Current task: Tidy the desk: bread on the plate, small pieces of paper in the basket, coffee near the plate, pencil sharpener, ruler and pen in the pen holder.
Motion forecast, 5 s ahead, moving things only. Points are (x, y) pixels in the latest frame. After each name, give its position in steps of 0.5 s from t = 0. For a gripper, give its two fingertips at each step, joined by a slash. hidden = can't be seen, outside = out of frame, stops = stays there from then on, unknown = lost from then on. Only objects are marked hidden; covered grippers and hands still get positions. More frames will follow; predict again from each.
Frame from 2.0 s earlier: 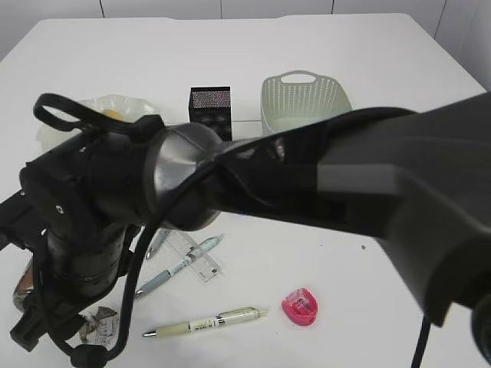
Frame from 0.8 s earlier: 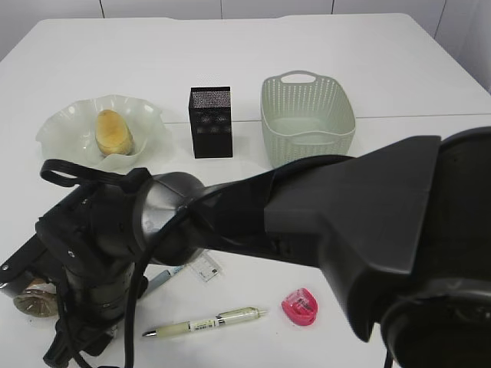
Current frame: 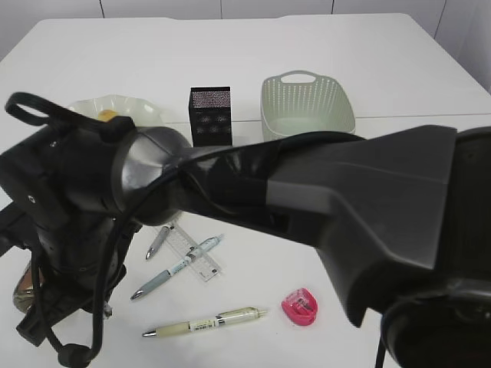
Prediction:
crumpled paper scrap: (94, 304) (83, 284) (170, 140) (249, 82) (301, 62) (304, 91) (308, 92) (287, 120) (277, 123) stops
robot's right gripper: (86, 309)/(89, 306) (78, 285)/(80, 282) (160, 143)/(162, 142) (250, 65)/(252, 64) (298, 57)/(299, 57) (301, 92)/(303, 92) (304, 91)/(308, 90) (287, 106)/(312, 100) (298, 123)/(326, 116) (302, 110)/(330, 104) (322, 76)/(355, 72)

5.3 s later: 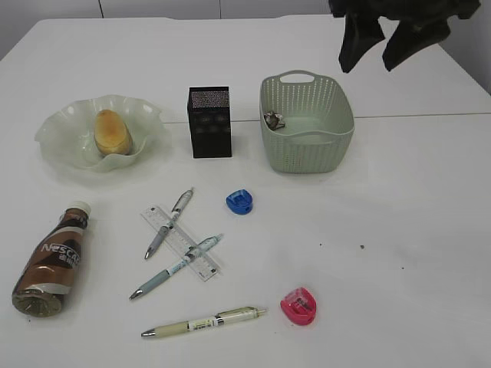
brown Nescafe coffee bottle: (52, 263) (52, 263) (52, 263) (52, 263) (52, 263) (52, 263) (51, 266) (43, 276) (21, 289) (13, 233) (24, 168)
robot's left gripper: outside outside outside (16, 204)/(62, 203) (34, 234)/(77, 234) (45, 246)/(86, 246) (56, 250)/(87, 250) (52, 253)/(73, 254) (25, 288)/(47, 290) outside/(20, 210) (19, 146)/(41, 146)
robot's right gripper: (346, 66)/(383, 64) (397, 116)/(439, 114) (410, 117)/(454, 115) stops

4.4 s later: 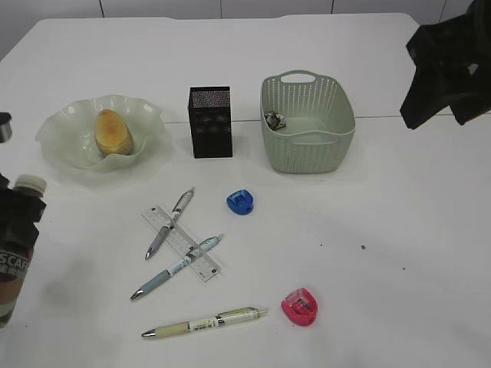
brown Nescafe coffee bottle: (11, 253) (19, 183) (50, 160) (61, 169) (69, 179) (69, 179) (69, 181) (67, 186) stops
robot's left gripper: (5, 239)/(28, 240) (8, 160)/(30, 160) (45, 140)/(66, 141) (59, 161)/(79, 163) (67, 164)/(86, 166) (67, 164)/(86, 166) (58, 160)/(91, 164) (46, 136)/(84, 139) (24, 112)/(64, 115) outside/(11, 141) outside
robot's right gripper: (411, 118)/(454, 114) (411, 118)/(454, 114) (413, 119)/(456, 114) (429, 118)/(470, 109) (432, 118)/(474, 108) (433, 118)/(475, 107) (433, 118)/(475, 107) (433, 118)/(475, 107) (433, 118)/(475, 107) (428, 118)/(470, 109) (368, 149)/(407, 135)

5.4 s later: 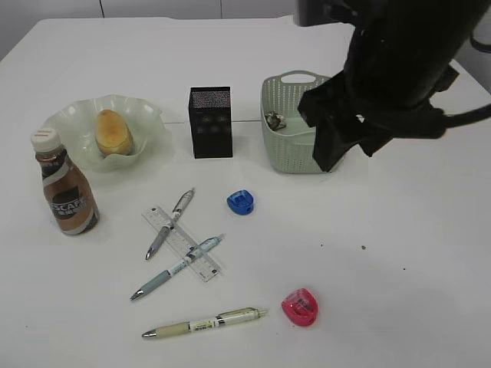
robot's right gripper: (325, 163)/(362, 150) (319, 163)/(359, 154) (327, 242)/(365, 227) (300, 273)/(336, 254) (293, 285)/(329, 266) (277, 306)/(311, 284) (272, 323)/(304, 299) (286, 318)/(311, 290) (286, 318)/(311, 290) (280, 321)/(311, 288) (274, 314)/(306, 282)

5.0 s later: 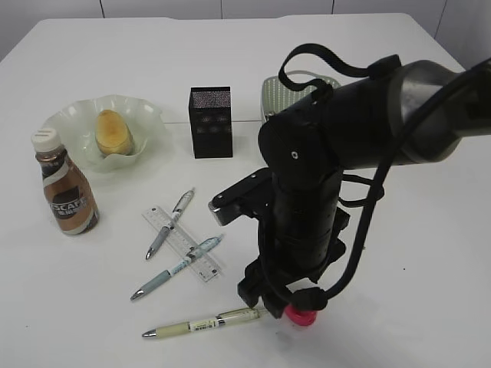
pink pencil sharpener: (300, 307) (300, 307) (300, 307) (300, 307) (300, 307) (297, 313) (287, 284) (249, 224) hidden (166, 30) (182, 31)
robot's right gripper: (273, 313)/(305, 281) (272, 308)/(303, 276) (282, 316)/(312, 284) (284, 330)/(314, 299) (282, 336)/(313, 306) (285, 331)/(304, 313) (288, 300)/(307, 282) (233, 240)/(254, 227) (163, 130)/(184, 119) (144, 47)/(167, 40) (164, 41)/(185, 35)

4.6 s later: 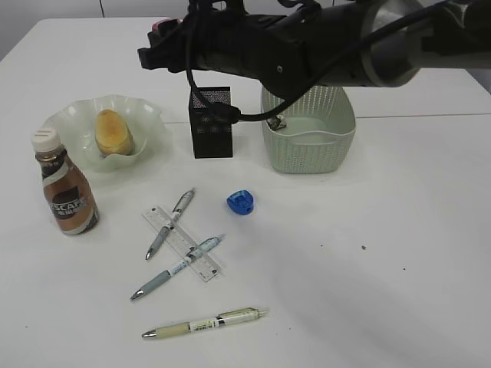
pink pencil sharpener: (166, 30) (186, 31) (199, 30) (200, 34) (204, 39) (207, 44) hidden hidden hidden hidden hidden
robot's right gripper: (153, 41)/(175, 34) (174, 42)/(194, 36) (188, 41)/(208, 36) (189, 43)/(208, 39) (200, 55)/(218, 51) (198, 57)/(216, 53) (197, 57)/(215, 53) (196, 54)/(215, 50) (194, 53)/(216, 49) (199, 53)/(222, 48) (225, 76)/(249, 73)

